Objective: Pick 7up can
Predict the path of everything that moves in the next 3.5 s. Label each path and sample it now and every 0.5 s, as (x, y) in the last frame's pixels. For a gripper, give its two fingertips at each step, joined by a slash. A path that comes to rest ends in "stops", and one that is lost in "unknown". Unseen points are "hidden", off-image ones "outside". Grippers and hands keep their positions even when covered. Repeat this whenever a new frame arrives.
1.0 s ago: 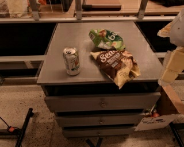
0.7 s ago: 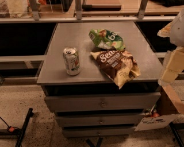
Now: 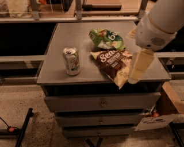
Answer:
7up can: (72, 61) (72, 61) (72, 61) (72, 61) (72, 61) (70, 60) (69, 59) (68, 58)
robot gripper: (132, 82)/(128, 36) (106, 79)/(103, 38) (87, 77)/(85, 38) (76, 77)/(78, 42) (70, 76)/(74, 47) (68, 72)/(72, 48) (67, 67)/(70, 50) (66, 64)/(68, 52)

